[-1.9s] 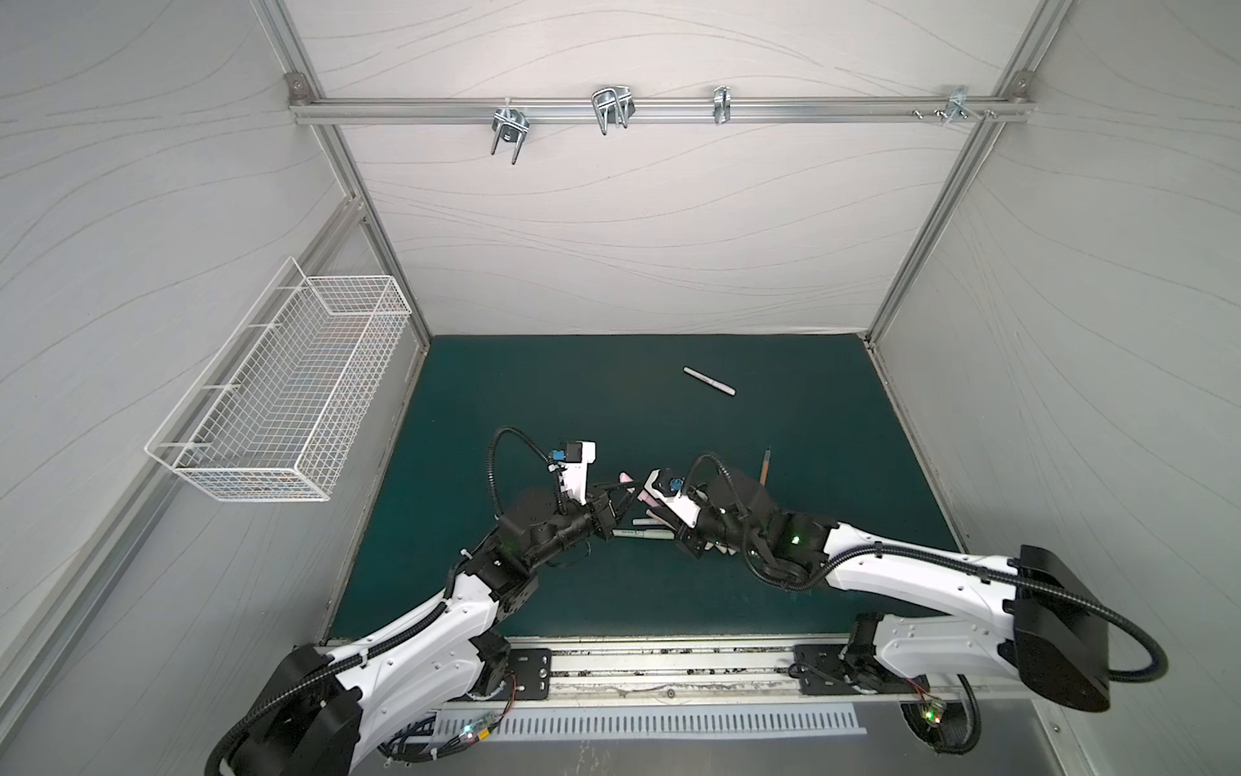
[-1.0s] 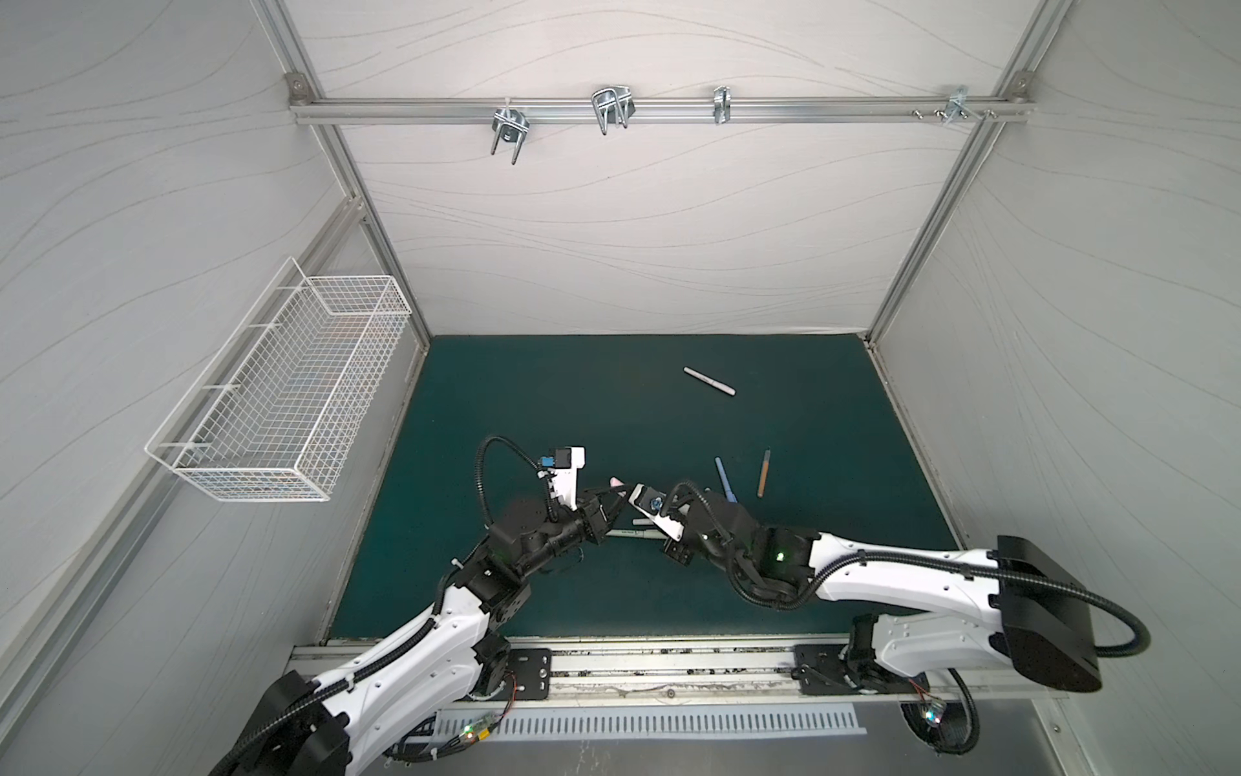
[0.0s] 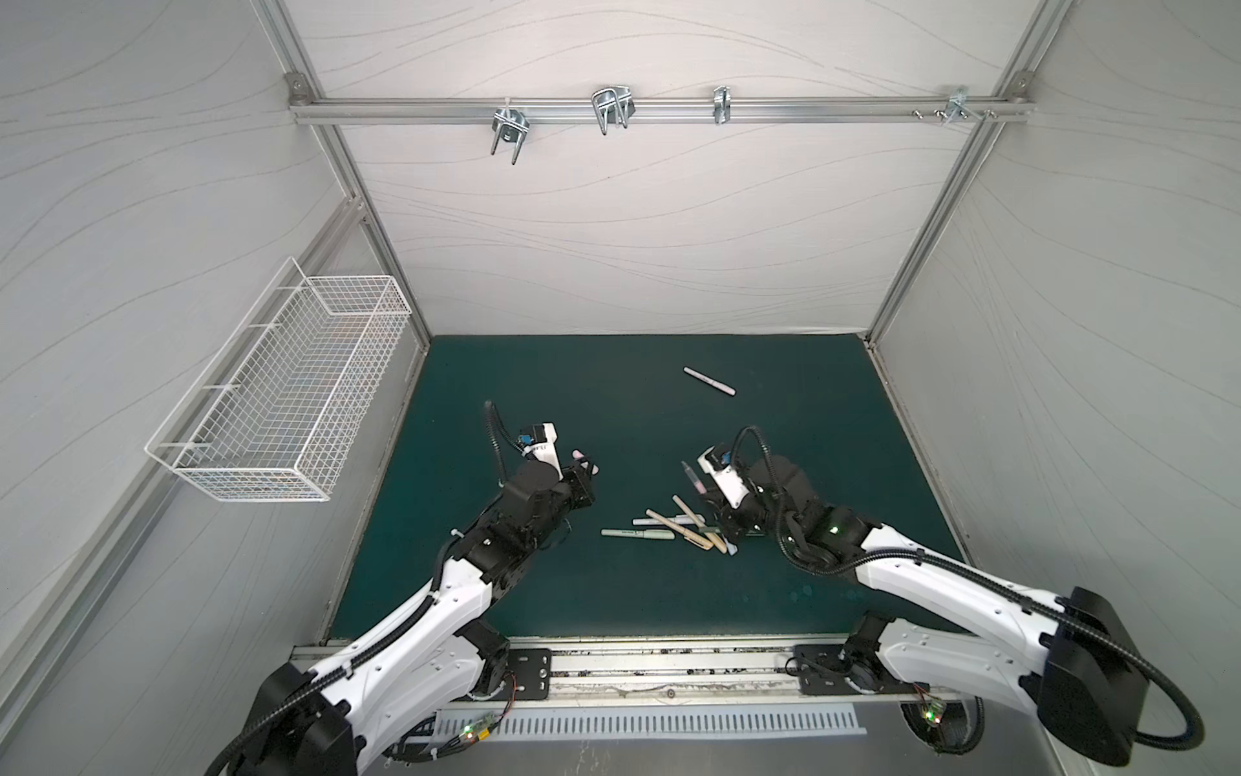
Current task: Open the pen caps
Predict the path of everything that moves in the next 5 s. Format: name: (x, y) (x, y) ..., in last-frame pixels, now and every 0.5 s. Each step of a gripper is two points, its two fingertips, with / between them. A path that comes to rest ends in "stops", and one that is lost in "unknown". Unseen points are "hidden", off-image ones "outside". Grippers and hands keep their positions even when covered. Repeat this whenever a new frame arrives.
pink pen: (696, 481) (785, 456) (794, 479) (792, 487) (785, 486) stops
pink pen cap: (578, 456) hidden hidden hidden hidden hidden hidden hidden hidden (537, 483) (537, 483)
left gripper: (582, 464)/(591, 464) (572, 479)/(582, 475) (564, 490)/(573, 486) (559, 496)/(569, 492) (557, 496)/(569, 490) (568, 494)/(580, 491) (600, 491)/(605, 500) (632, 488)/(631, 509) (654, 488)/(647, 514) stops
right gripper: (706, 487)/(698, 493) (789, 469)/(779, 471) (797, 486)/(786, 488) (797, 491)/(785, 493) (795, 489)/(782, 492) (787, 475)/(774, 477) (763, 442)/(749, 439) (738, 408)/(724, 401) (723, 387)/(711, 379) stops

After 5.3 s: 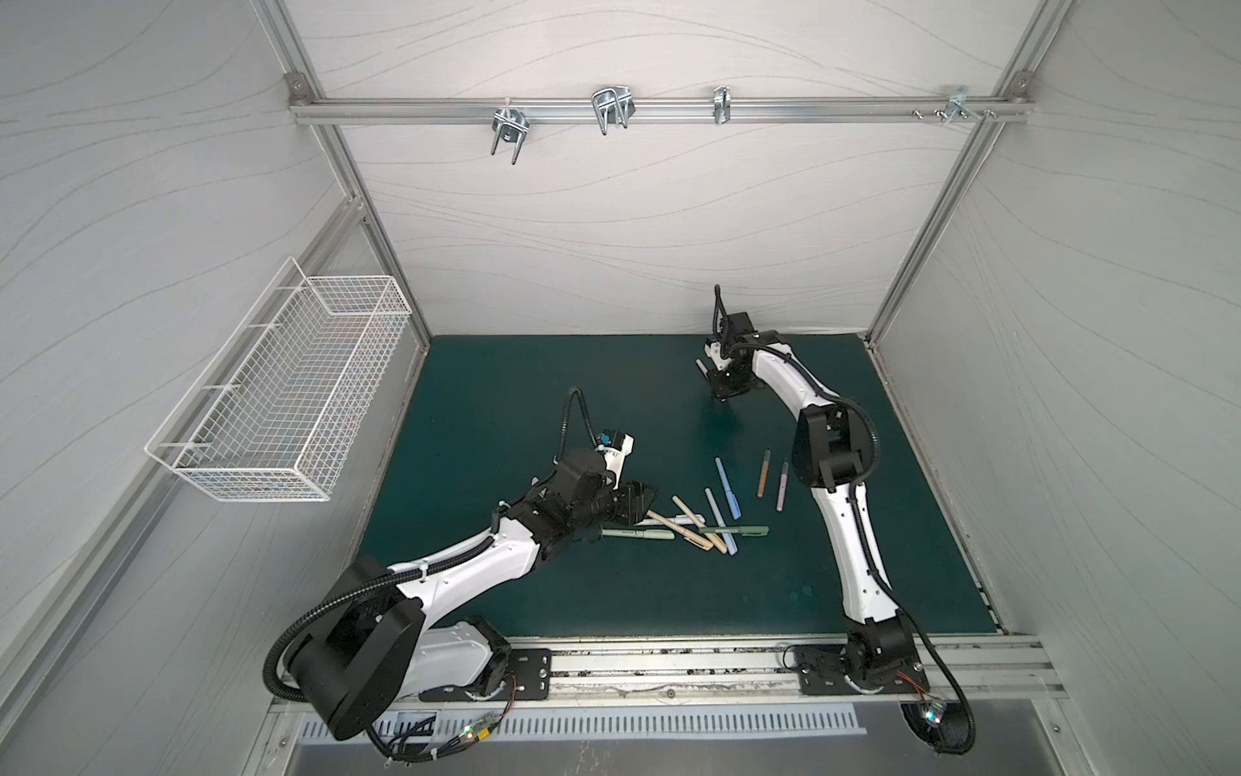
pale pink pen: (708, 378) (703, 391) (699, 404) (695, 422) (692, 450) (673, 466) (664, 480) (656, 486) (648, 477) (640, 469) (644, 460)
pale pink pen cap: (717, 392) (711, 405) (705, 419) (702, 439) (702, 469) (685, 483) (677, 495) (670, 498) (665, 487) (659, 476) (662, 461)
left gripper: (655, 487)/(650, 512) (657, 485)/(650, 511) (658, 484)/(650, 511) (660, 483)/(650, 510) (663, 483)/(652, 508) (667, 483)/(655, 504) (659, 479)/(649, 497) (651, 474)/(643, 489) (643, 465)/(636, 479) (636, 456)/(630, 469) (643, 446)/(637, 460)
right gripper: (717, 384)/(710, 388) (714, 404)/(707, 407) (712, 423)/(704, 427) (710, 447)/(702, 451) (710, 477)/(704, 483) (694, 489)/(688, 495) (687, 499)/(681, 507) (685, 495)/(680, 505) (692, 471)/(688, 483) (699, 447)/(696, 460) (693, 440)/(691, 457)

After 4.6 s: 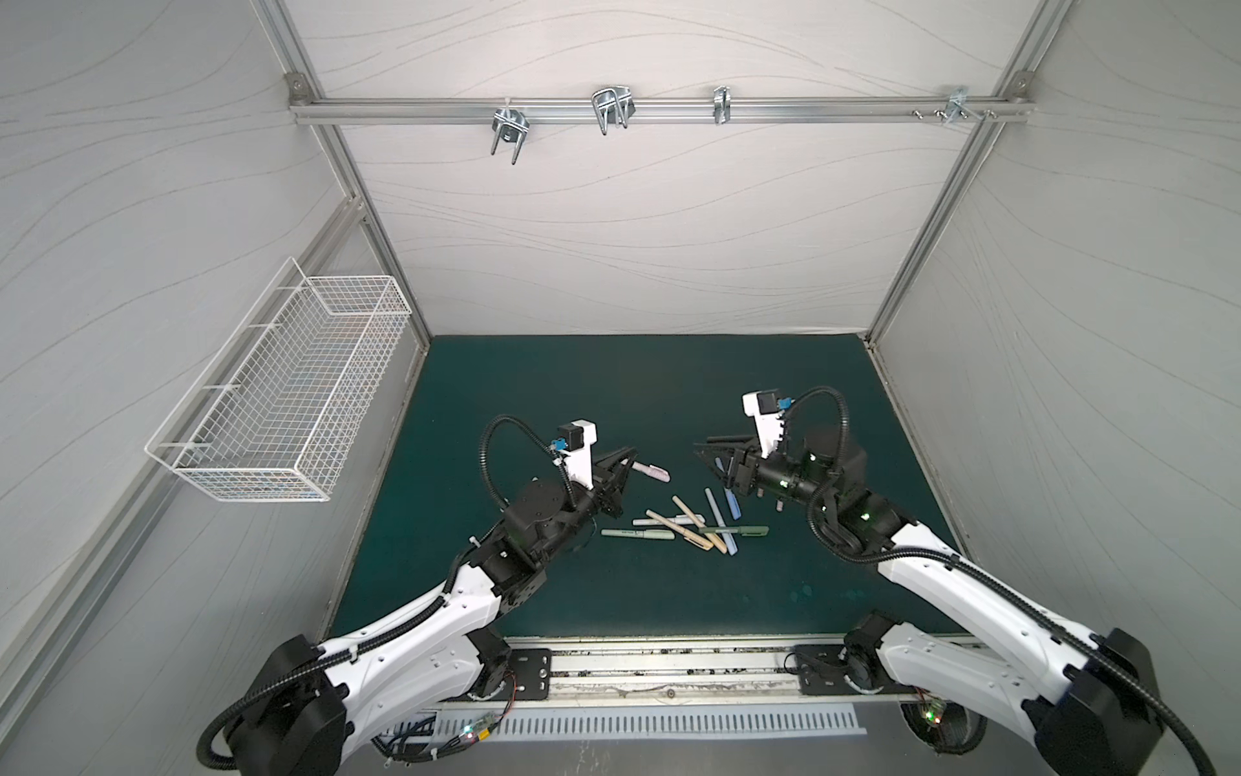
pale pink pen: (638, 468) (645, 458) (652, 448) (655, 448) (666, 439) (708, 409) (705, 459) (690, 484) (676, 498) (670, 505) (665, 503)
pale pink pen cap: (657, 473) (663, 458) (668, 443) (672, 442) (685, 425) (724, 388) (710, 436) (690, 465) (673, 483) (664, 492) (655, 486)
left gripper: (634, 454)/(628, 468) (645, 444)/(640, 459) (657, 435)/(651, 450) (664, 437)/(657, 451) (659, 438)/(659, 458) (634, 438)/(656, 454) (639, 465)/(665, 483) (650, 476)/(669, 495) (659, 482)/(670, 500) stops
right gripper: (700, 442)/(698, 456) (691, 440)/(689, 457) (682, 437)/(680, 458) (674, 438)/(672, 455) (673, 432)/(671, 443) (710, 404)/(707, 412) (705, 457)/(702, 464) (691, 485)/(687, 492) (677, 501)/(674, 509) (670, 506)/(666, 515) (675, 501)/(670, 518)

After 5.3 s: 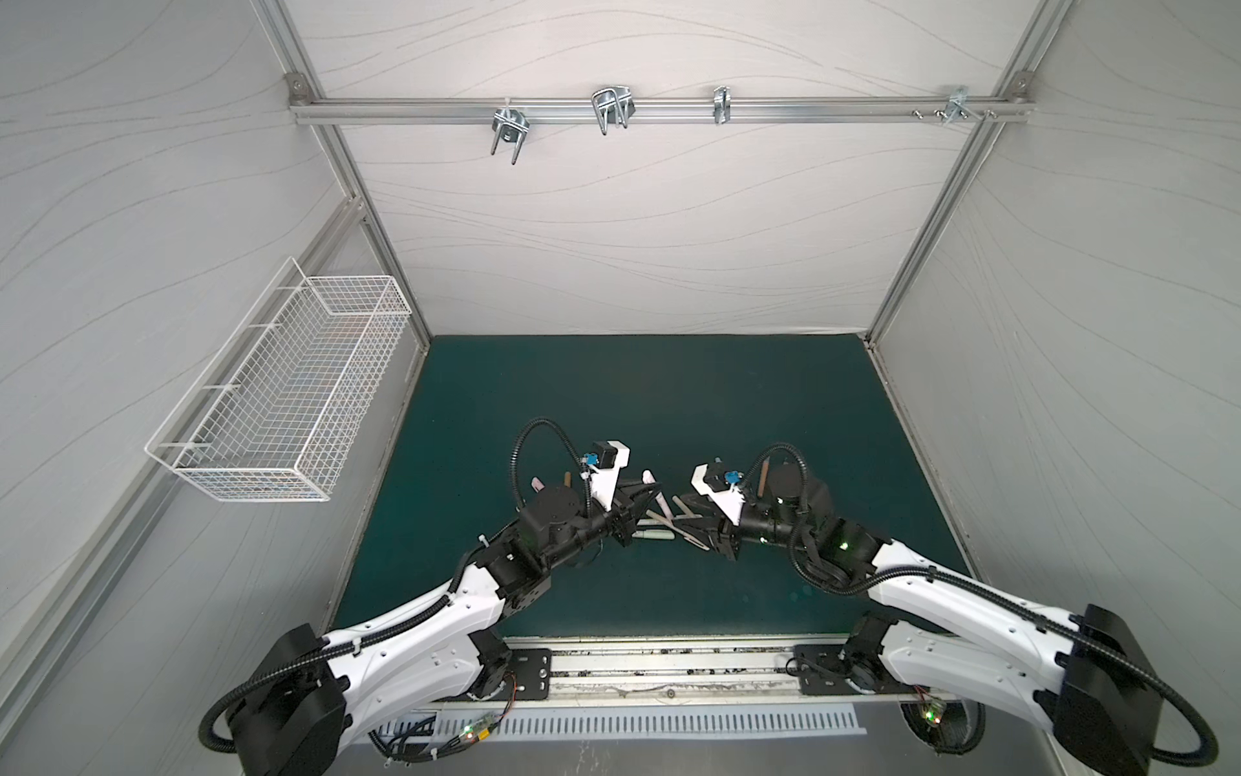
pale pink pen: (661, 501) (671, 502) (671, 504) (669, 504) (659, 501) (659, 499) (657, 497) (654, 494) (666, 505) (714, 475) (783, 456)
pale pink pen cap: (650, 481) (663, 487) (663, 489) (659, 491) (650, 485) (646, 483) (642, 483) (639, 480) (622, 469) (589, 464) hidden
left gripper: (648, 485)/(661, 491) (657, 491)/(673, 497) (657, 491)/(675, 501) (657, 495)/(675, 502) (652, 491)/(663, 495) (650, 489)/(659, 491) (646, 491)/(655, 491) (644, 488)/(654, 486) (629, 478)/(638, 475) (595, 473)/(605, 469) (593, 481)/(603, 477)
right gripper: (679, 497)/(673, 520) (673, 502)/(667, 518) (675, 504)/(669, 516) (673, 504)/(667, 514) (661, 501)/(657, 508) (661, 497)/(655, 504) (659, 495)/(654, 502) (659, 495)/(654, 502) (673, 505)/(667, 512) (716, 477)/(708, 483) (789, 462)/(779, 466)

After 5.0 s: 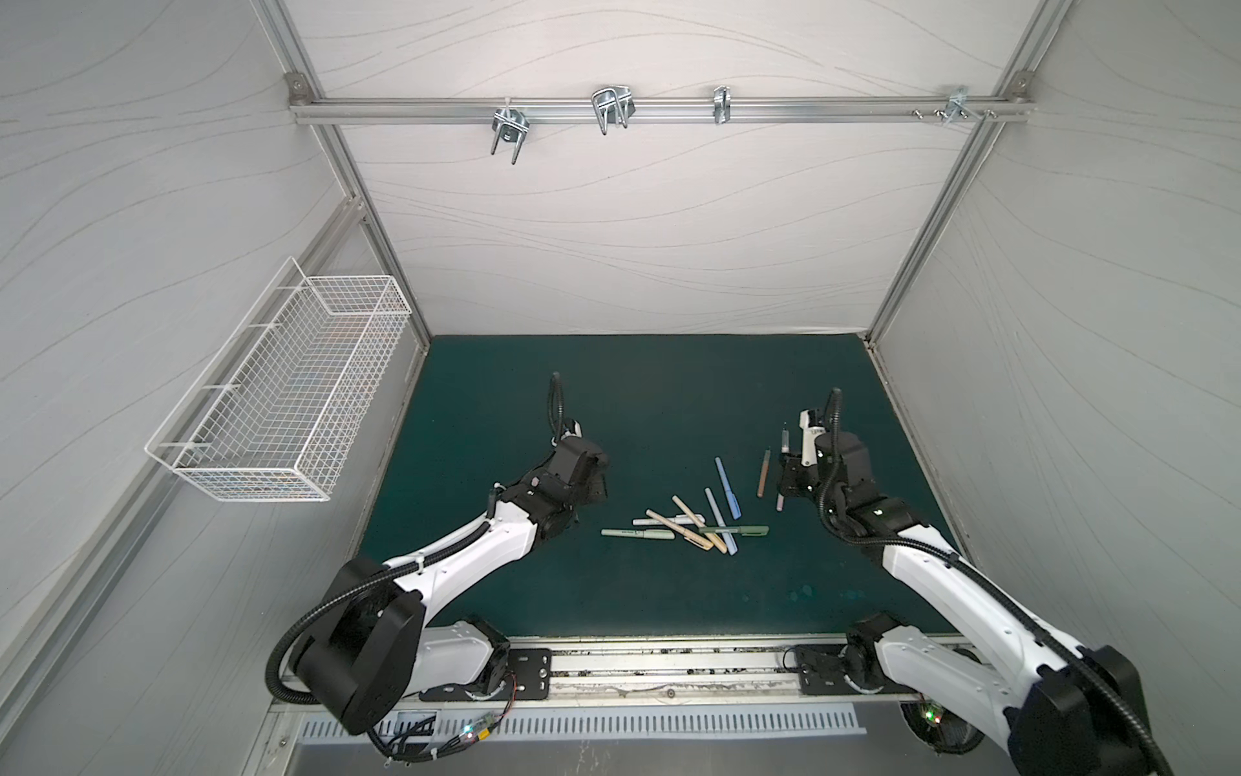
pale pink pen: (783, 456) (805, 473) (798, 496) stops
left gripper: (593, 481)/(603, 477) (587, 495)/(597, 491) (582, 499)/(591, 495) (579, 500)/(592, 496) (582, 492)/(596, 490) (628, 468)/(620, 495) (647, 476)/(638, 502) (658, 487)/(650, 512) stops
right gripper: (789, 462)/(779, 466) (810, 479)/(801, 481) (803, 496)/(793, 498) (802, 492)/(792, 494) (806, 486)/(791, 486) (772, 462)/(764, 479) (743, 469)/(732, 477) (742, 482)/(727, 484) (736, 484)/(722, 486) (732, 480)/(720, 482) (732, 471)/(721, 474)

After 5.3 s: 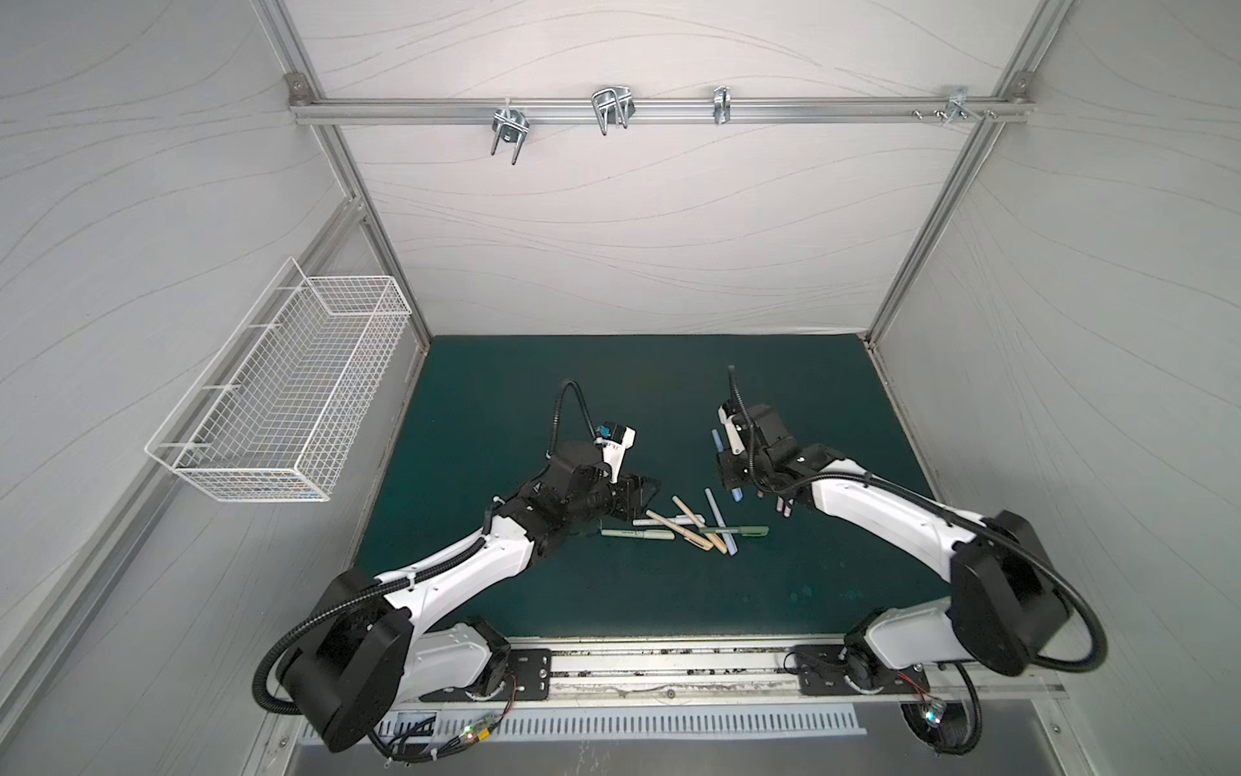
blue pen: (727, 466) (718, 478) (702, 495) (685, 502) (686, 489) (686, 482) (684, 481) (679, 479) (655, 458) stops
left gripper: (659, 479)/(650, 504) (651, 477)/(643, 502) (649, 476)/(641, 500) (662, 481)/(650, 502) (669, 486)/(657, 508) (666, 487)/(656, 504) (664, 488)/(657, 499) (661, 487)/(657, 497) (640, 469)/(638, 479) stops
right gripper: (731, 466)/(721, 469) (721, 476)/(713, 485) (707, 489)/(701, 500) (690, 496)/(685, 506) (685, 486)/(681, 495) (686, 480)/(681, 488) (688, 479)/(679, 489) (692, 479)/(675, 493) (702, 468)/(704, 487) (700, 464)/(700, 480) (698, 462)/(698, 475)

